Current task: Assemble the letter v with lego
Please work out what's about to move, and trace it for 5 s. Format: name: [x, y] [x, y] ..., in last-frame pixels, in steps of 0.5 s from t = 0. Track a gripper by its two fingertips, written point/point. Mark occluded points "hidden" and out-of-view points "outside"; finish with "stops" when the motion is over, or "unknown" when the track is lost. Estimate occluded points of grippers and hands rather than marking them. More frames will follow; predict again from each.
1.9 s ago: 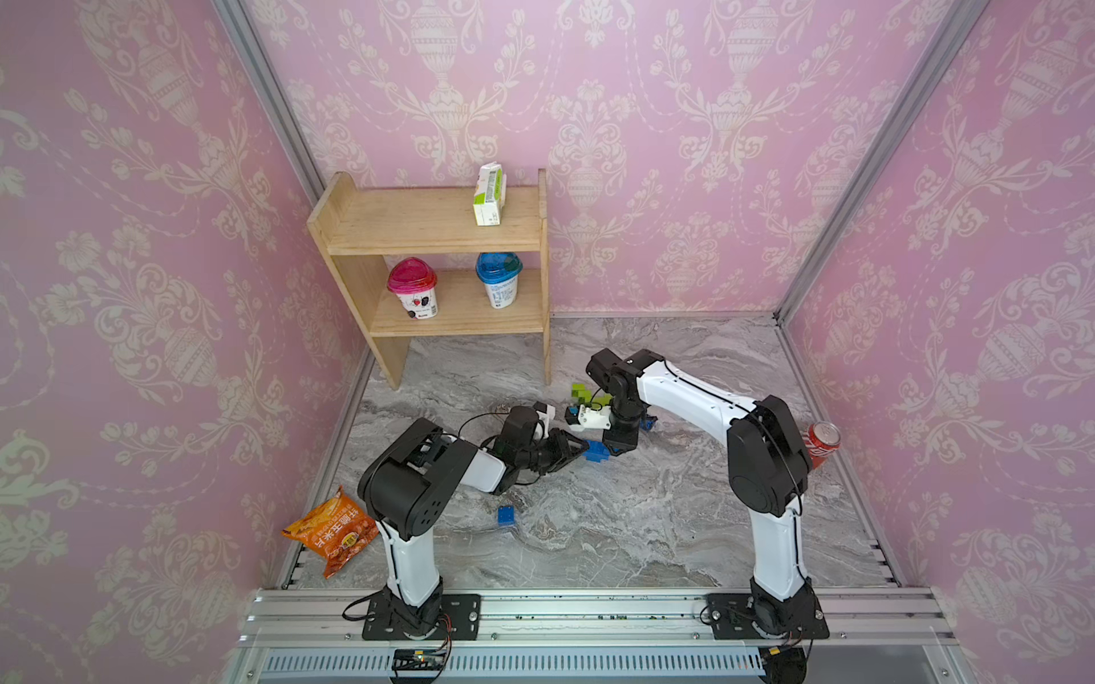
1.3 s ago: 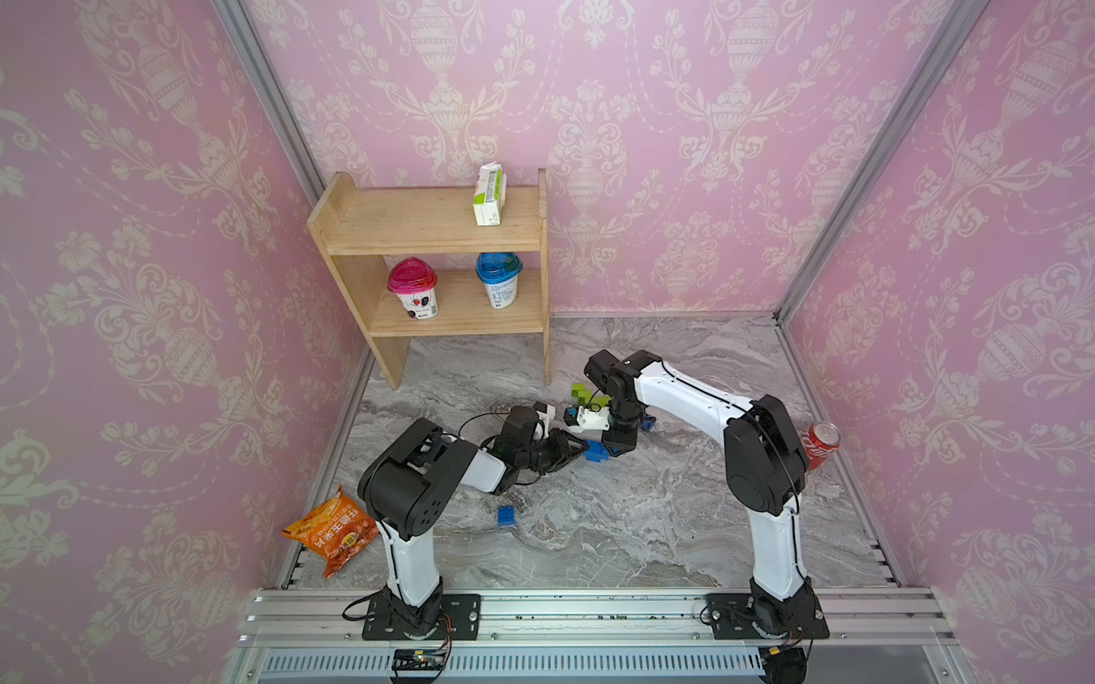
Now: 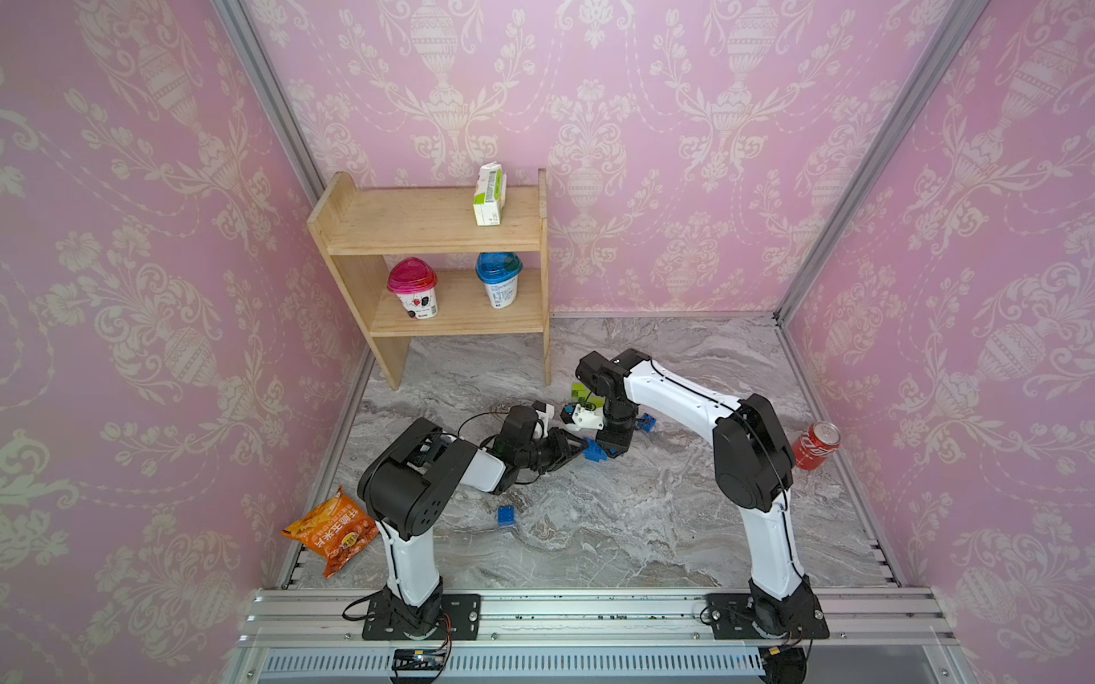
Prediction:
blue stepped lego piece: [595, 451] [595, 451] [598, 453] [610, 453] [616, 453] stops
blue stepped lego piece: hidden hidden [619, 450] [634, 459] [642, 463] stops
robot's left gripper: [581, 451]/[587, 445] [581, 451]/[587, 445] [581, 451]/[587, 446] [581, 446]/[588, 440] [596, 440]/[612, 434] [598, 447]/[615, 445] [601, 448]/[616, 446] stops
robot's right gripper: [611, 456]/[614, 444] [610, 457]/[614, 445] [599, 455]/[606, 436] [609, 432]/[624, 409] [662, 440]/[688, 429] [672, 444]/[700, 439] [671, 446]/[699, 440] [671, 449]/[699, 444] [672, 451]/[700, 445] [672, 451]/[700, 445] [666, 444]/[693, 439]

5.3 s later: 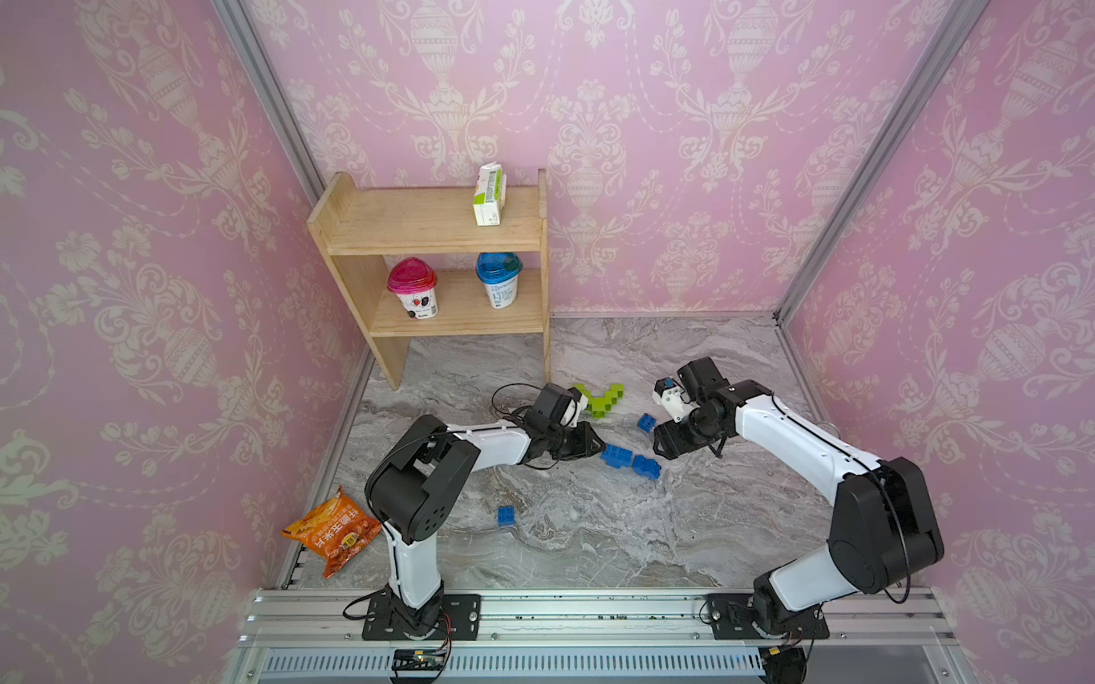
blue stepped lego piece: [647, 467] [647, 467] [647, 467] [653, 468] [657, 478] [656, 489] [655, 500] stops
robot's left gripper: [598, 448]/[604, 447] [585, 453]/[593, 450] [584, 450]/[594, 446] [584, 448]/[593, 444] [576, 444]/[588, 440] [573, 448]/[584, 445] [584, 443]/[601, 438] [602, 451]/[616, 444] [608, 451]/[616, 446] [610, 450]/[616, 446] [600, 453]/[606, 449]
robot's right gripper: [655, 450]/[679, 441] [642, 478]/[661, 462] [640, 477]/[657, 462] [647, 473]/[657, 466] [655, 489]/[669, 485] [645, 503]/[668, 500] [645, 473]/[689, 470] [647, 484]/[691, 486] [643, 500]/[677, 499] [648, 504]/[671, 502] [652, 507]/[666, 506]

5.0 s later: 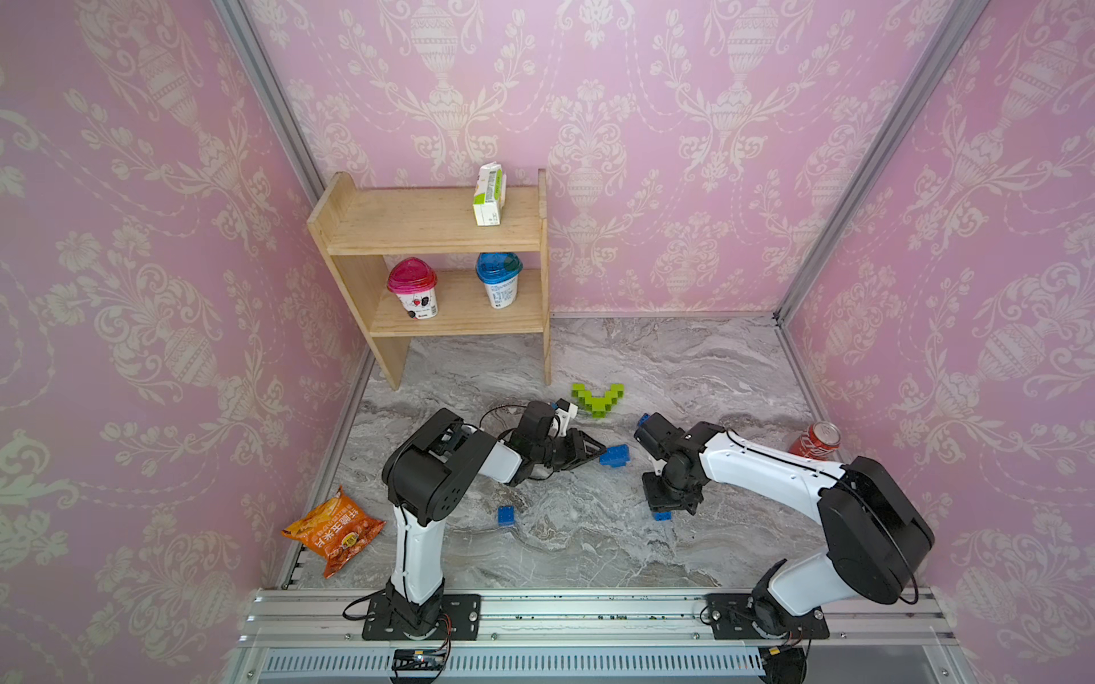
blue stepped lego piece: [659, 506] [658, 518] [657, 529] [657, 534] [657, 534] [657, 534] [657, 534] [657, 534] [664, 512] [672, 486] [666, 466]
robot's right gripper: [652, 507]/[667, 506] [650, 529]/[665, 529] [642, 528]/[669, 526] [657, 518]/[670, 516] [659, 526]/[660, 525] [655, 524]/[656, 523] [638, 515]/[671, 509] [643, 530]/[668, 525] [648, 535]/[669, 532] [663, 513]/[678, 513] [652, 459]/[666, 460]

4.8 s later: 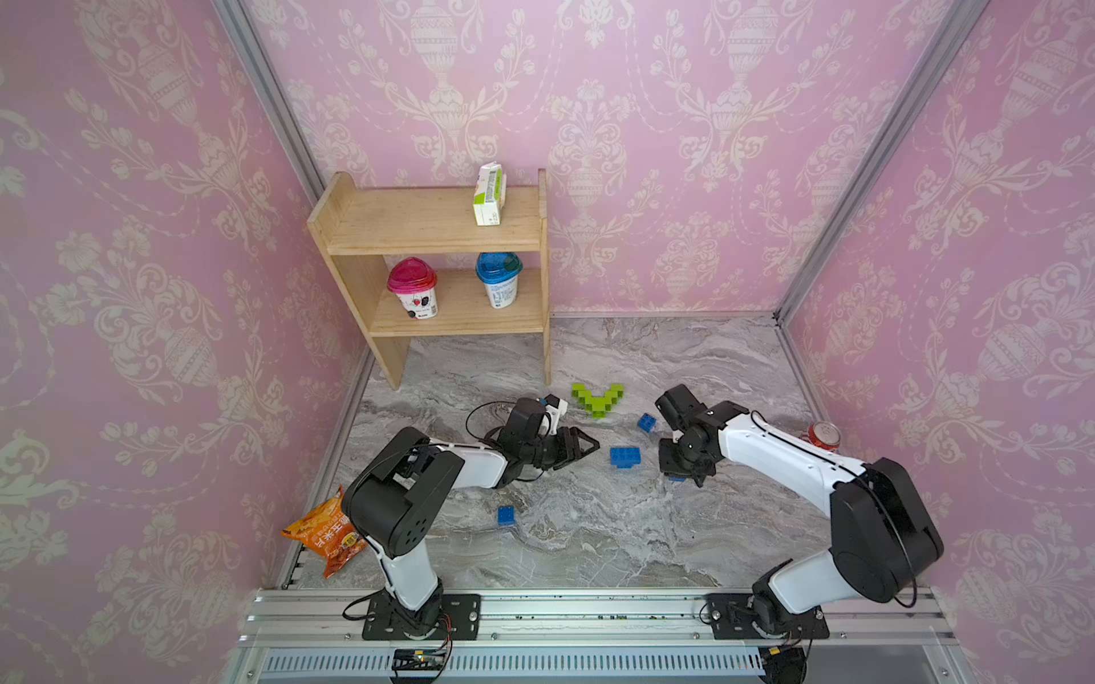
blue stepped lego piece: [624, 457] [623, 457] [606, 459] [589, 462] stops
blue stepped lego piece: [678, 470] [649, 460] [633, 460] [616, 460] [628, 452] [638, 446] hidden hidden hidden hidden hidden
robot's left gripper: [584, 452]/[598, 446] [579, 458]/[593, 451] [570, 460]/[583, 452] [560, 460]/[575, 450] [568, 469]/[580, 460] [574, 465]/[581, 459] stops
robot's right gripper: [667, 471]/[681, 472] [643, 460]/[656, 459] [621, 457]/[635, 456] [607, 461]/[620, 460] [633, 461]/[646, 460] [627, 447]/[639, 443] [619, 456]/[625, 445] [616, 461]/[617, 448] stops

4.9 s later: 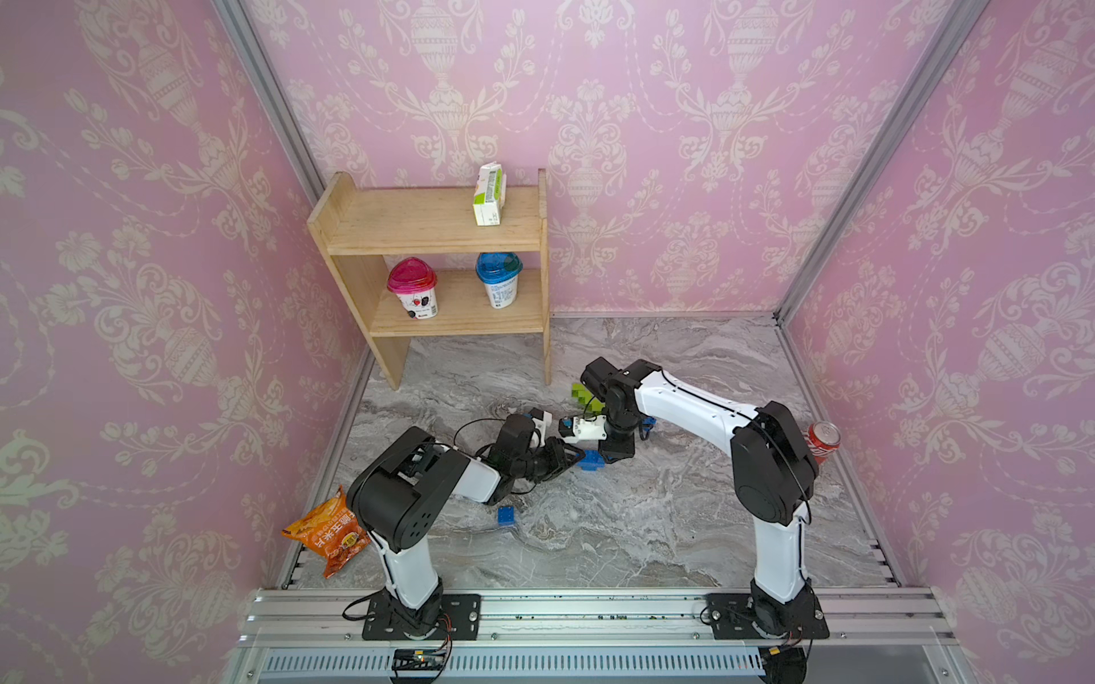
robot's right gripper: [609, 462]/[609, 449] [610, 462]/[609, 449] [609, 462]/[609, 449] [607, 463]/[607, 449] [606, 467]/[607, 443] [603, 451]/[614, 412] [606, 445]/[643, 422] [602, 449]/[639, 429] [604, 445]/[640, 426] [637, 430]/[661, 415] [639, 425]/[652, 415]

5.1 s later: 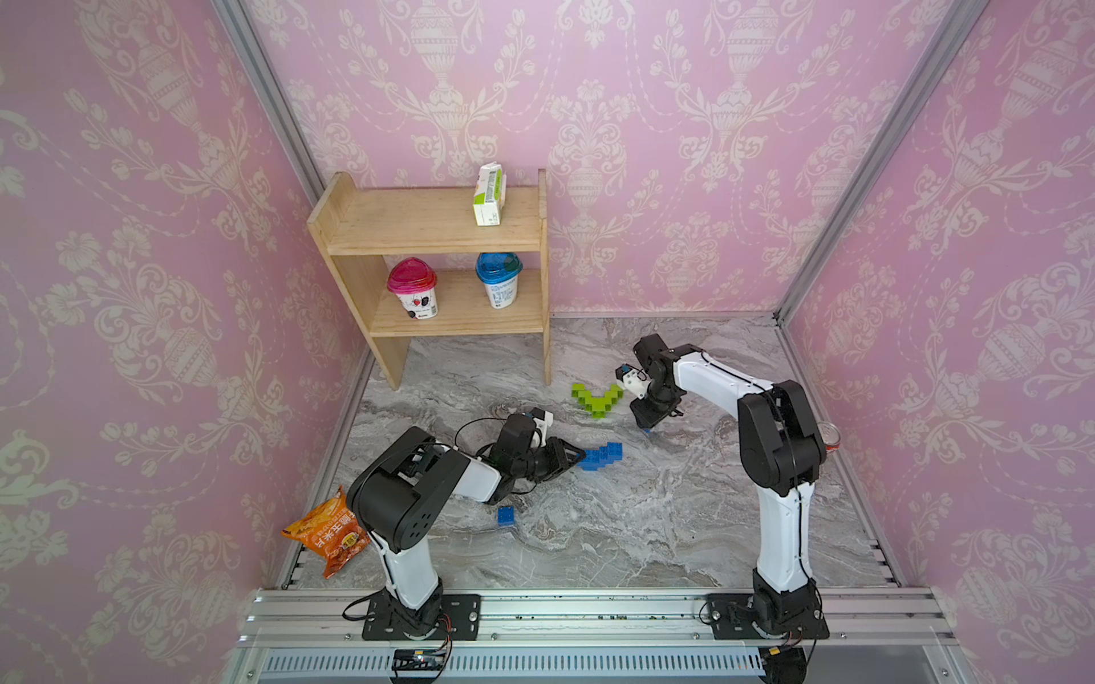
blue stepped lego piece: [592, 460] [592, 460] [592, 460] [594, 457] [580, 449] [566, 445] stops
blue stepped lego piece: [611, 451] [611, 451] [611, 451] [611, 451] [598, 443] [584, 436] stops
robot's left gripper: [578, 460]/[584, 455] [578, 459]/[584, 455] [578, 459]/[584, 455] [578, 457]/[584, 453] [568, 451]/[574, 447] [550, 445]/[555, 440] stops
robot's right gripper: [640, 425]/[651, 417] [652, 444]/[665, 439] [617, 507]/[632, 505] [578, 515]/[613, 510] [563, 494]/[590, 492] [530, 506]/[554, 502] [497, 507]/[521, 503] [492, 516]/[515, 512] [495, 517]/[513, 513] [502, 517]/[517, 514] [574, 496]/[589, 494]

